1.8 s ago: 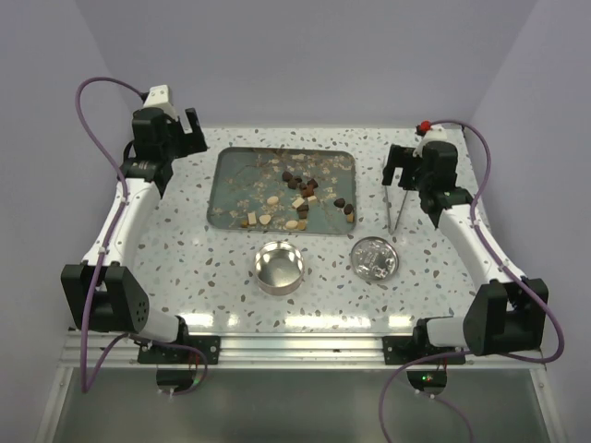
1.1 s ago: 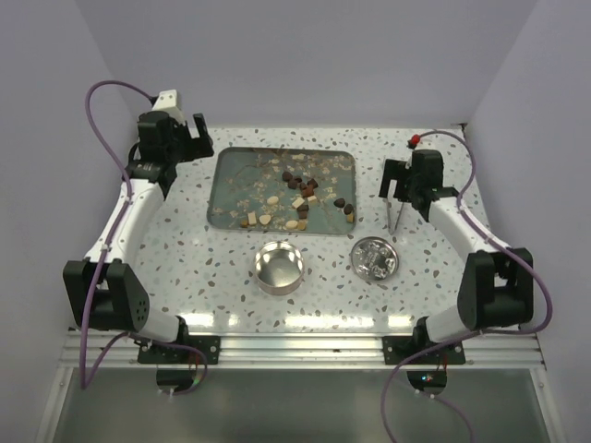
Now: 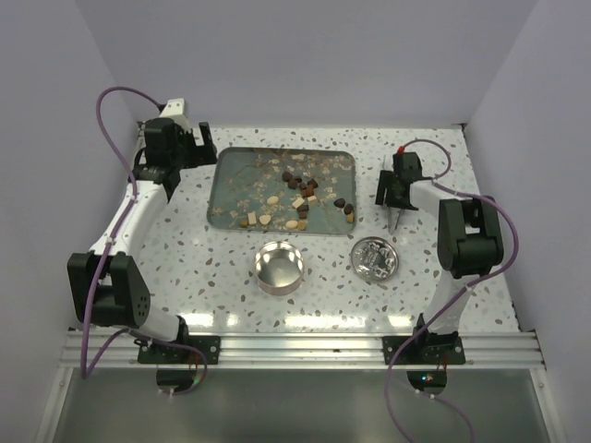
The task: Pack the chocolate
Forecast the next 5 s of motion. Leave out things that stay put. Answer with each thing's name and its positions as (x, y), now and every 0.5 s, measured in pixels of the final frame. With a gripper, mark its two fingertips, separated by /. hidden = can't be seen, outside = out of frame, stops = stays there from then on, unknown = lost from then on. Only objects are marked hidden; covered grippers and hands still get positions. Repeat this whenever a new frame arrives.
metal tongs: (395, 197) (396, 195) (398, 185) (399, 176) (386, 186) (367, 203) (352, 214) (343, 213) (337, 211) stops
robot's left gripper: (184, 152)/(215, 149) (182, 152)/(214, 149) (184, 153)/(215, 151) (187, 154)/(218, 152) (192, 155)/(223, 153) (205, 162)/(238, 160) (196, 175)/(230, 171) (194, 182)/(228, 177) stops
robot's right gripper: (382, 203)/(405, 206) (387, 201)/(405, 203) (392, 183)/(411, 185) (396, 179)/(414, 181) (374, 184)/(390, 181) (359, 216)/(374, 211) (346, 222)/(359, 216) (337, 220)/(350, 213) (334, 220)/(346, 214) (336, 220)/(347, 214) (335, 221)/(343, 217)

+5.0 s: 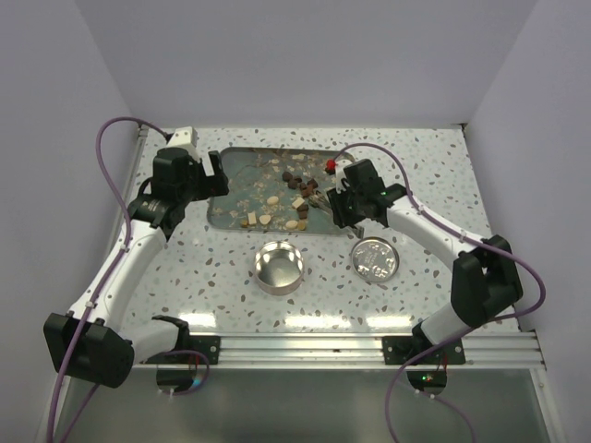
metal tongs: (335, 213) (338, 214) (341, 213) (329, 224) (322, 250) (320, 263) (318, 262) (314, 258) (302, 239) (292, 222) (289, 226)
small white chocolate piece: (313, 199) (316, 199) (320, 196) (300, 202) (290, 229) (287, 244) (288, 257) (292, 272) (295, 276) stops
robot's left gripper: (193, 183)/(226, 179) (193, 185)/(227, 180) (194, 187)/(227, 182) (193, 195)/(226, 191) (194, 201)/(227, 197) (193, 203)/(226, 199) (193, 206)/(226, 202) (195, 207)/(228, 203) (193, 207)/(226, 203) stops
robot's right gripper: (335, 221)/(343, 217) (338, 221)/(345, 218) (343, 219)/(350, 215) (329, 232)/(337, 227) (322, 265)/(329, 259) (322, 269)/(328, 263) (319, 271)/(327, 264) (318, 271)/(326, 263) (291, 242)/(299, 235) (287, 231)/(296, 224) (285, 236)/(295, 228)

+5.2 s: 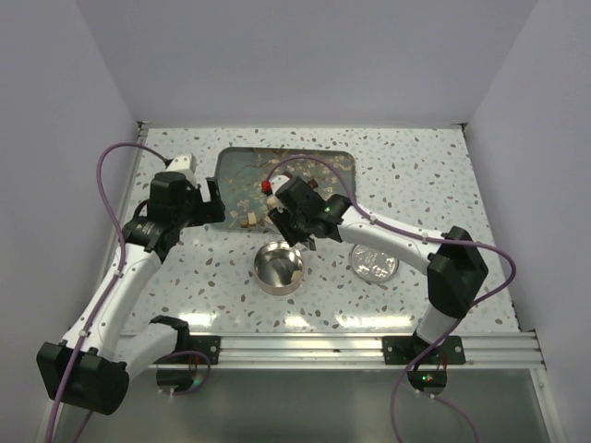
metal tongs: (288, 227) (288, 227) (289, 229) (292, 231) (298, 228) (321, 252) (324, 272) (316, 262) (293, 226) (276, 228) (273, 225)
white heart-shaped chocolate: (268, 220) (268, 220) (267, 219) (268, 216) (271, 210) (284, 231) (284, 264) (272, 281) stops
robot's right gripper: (286, 237)/(296, 228) (287, 235)/(297, 226) (288, 240)/(298, 231) (293, 242)/(300, 236) (298, 229)/(305, 223) (330, 266)/(337, 259) (324, 285)/(335, 275) (312, 271)/(322, 261) (291, 235)/(301, 228) (274, 233)/(284, 226) (272, 230)/(281, 224)

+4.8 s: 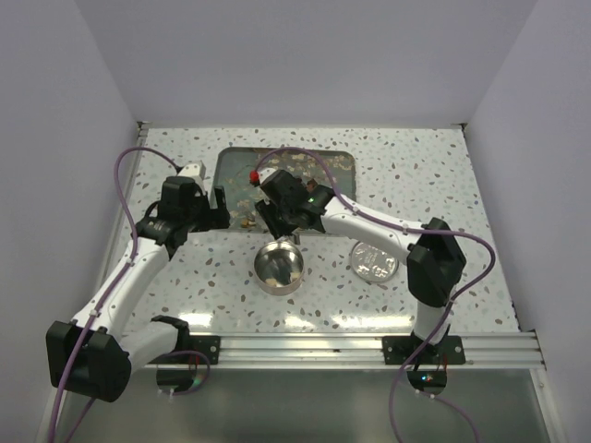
metal tongs: (273, 225) (272, 225) (277, 223) (292, 223) (310, 248) (319, 266) (315, 268) (281, 250) (273, 229) (267, 231) (263, 227)
white rectangular chocolate: (252, 219) (253, 218) (258, 211) (269, 207) (283, 229) (288, 249) (283, 281) stops
robot's right gripper: (272, 231)/(282, 224) (271, 231)/(280, 224) (279, 230)/(285, 226) (293, 215)/(300, 210) (326, 262)/(332, 257) (320, 272)/(327, 267) (315, 276)/(324, 268) (283, 256)/(291, 248) (274, 235)/(282, 227) (264, 238)/(272, 230) (261, 235)/(270, 227)

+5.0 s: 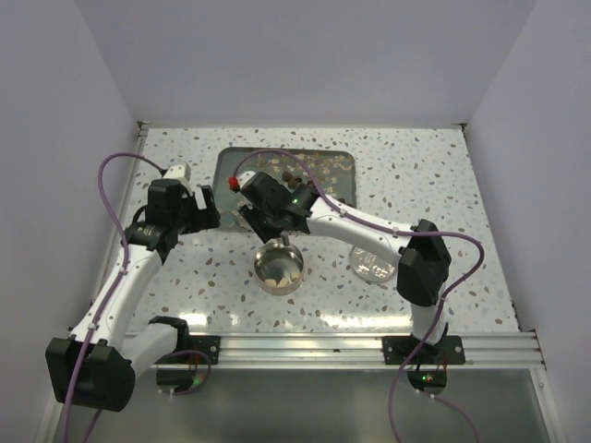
metal tongs: (262, 227) (261, 225) (262, 228) (263, 230) (271, 222) (290, 217) (319, 258) (316, 267) (313, 252) (328, 213) (324, 222)
caramel-coloured chocolate: (244, 223) (244, 223) (244, 223) (244, 222) (250, 207) (265, 196) (289, 241) (277, 263) (270, 258) stops
robot's right gripper: (261, 234)/(270, 226) (261, 231)/(270, 222) (262, 234)/(271, 225) (262, 238)/(270, 231) (268, 235)/(274, 230) (289, 222)/(296, 217) (318, 266)/(325, 260) (314, 276)/(323, 268) (311, 254)/(320, 248) (325, 222)/(336, 217) (321, 233)/(332, 227)

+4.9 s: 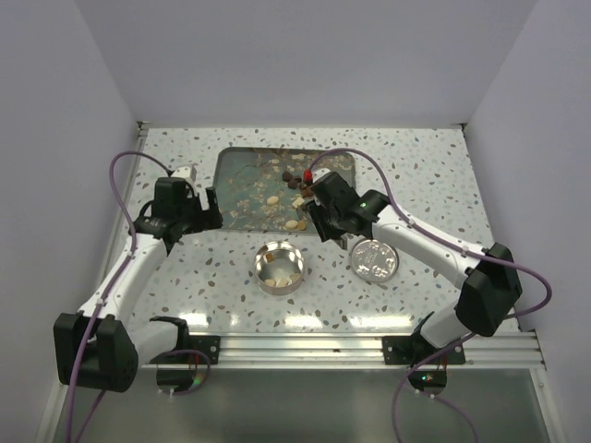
metal tongs: (324, 222) (325, 220) (327, 218) (328, 218) (326, 237) (318, 261) (316, 252) (319, 216) (316, 211) stops
dark square chocolate: (303, 215) (305, 208) (306, 200) (307, 196) (300, 216) (283, 252) (276, 275) stops
robot's right gripper: (321, 232)/(332, 227) (318, 233)/(329, 228) (320, 234)/(327, 230) (329, 225)/(337, 221) (320, 249)/(327, 244) (319, 270)/(327, 263) (309, 266)/(318, 259) (316, 222)/(326, 217) (313, 221)/(324, 215) stops

